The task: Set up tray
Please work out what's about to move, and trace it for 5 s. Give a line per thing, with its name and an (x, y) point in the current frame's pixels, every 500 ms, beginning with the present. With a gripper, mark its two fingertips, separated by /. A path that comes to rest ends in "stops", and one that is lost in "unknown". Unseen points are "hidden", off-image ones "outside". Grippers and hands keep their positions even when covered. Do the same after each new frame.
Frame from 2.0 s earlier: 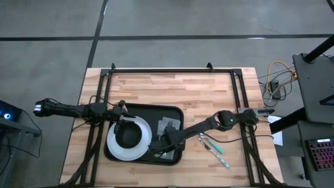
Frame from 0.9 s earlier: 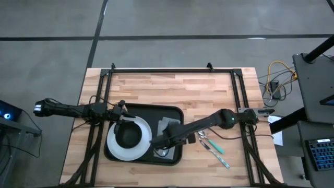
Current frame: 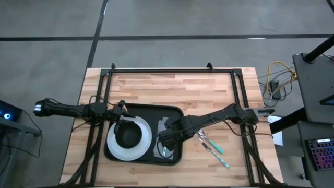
spoon with teal handle: (211, 143) (211, 143) (211, 143) (211, 143) (211, 143) (210, 143) (206, 142) (197, 143) (183, 144) (168, 139) (160, 136)
robot's right gripper: (176, 135)/(180, 131) (183, 139)/(186, 135) (202, 145)/(206, 142) (210, 143)/(213, 141) (210, 144)/(212, 141) (210, 144)/(211, 143) (207, 143)/(207, 143) (197, 144)/(198, 143) (182, 145)/(183, 145) (169, 142)/(170, 142) (160, 136)/(161, 136)

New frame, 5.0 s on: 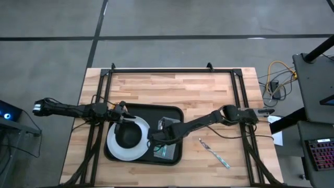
robot's right gripper: (160, 136)/(161, 136) (162, 136)/(162, 136) (161, 136)/(162, 136) (161, 139)/(161, 139) (160, 137)/(161, 138) (160, 137)/(161, 138) (159, 137)/(162, 138) (159, 137)/(162, 138) (162, 139)/(165, 139) (179, 146)/(184, 144) (195, 151)/(201, 148)

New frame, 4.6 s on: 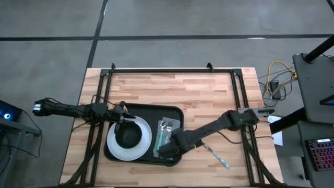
knife with patterned blue handle: (214, 154) (214, 154) (214, 154) (214, 154) (214, 154) (215, 154) (214, 154) (211, 154) (198, 150) (184, 146) (174, 143)
robot's right gripper: (181, 148)/(186, 146) (202, 150)/(207, 148) (213, 152)/(218, 150) (215, 155)/(219, 152) (216, 156)/(219, 153) (215, 156)/(218, 154) (216, 156)/(216, 156) (213, 158)/(214, 158) (199, 153)/(199, 153) (184, 151)/(184, 151) (173, 143)/(173, 143)

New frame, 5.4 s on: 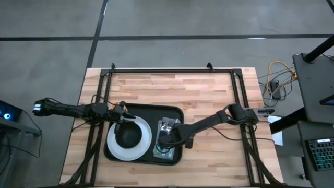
robot's right gripper: (173, 141)/(173, 141) (173, 143)/(173, 143) (171, 142)/(174, 143) (173, 141)/(176, 141) (164, 141)/(166, 141) (149, 133)/(151, 130) (145, 136)/(145, 133) (171, 109)/(171, 107) (181, 106)/(182, 104) (185, 102)/(185, 100) (203, 102)/(203, 100)

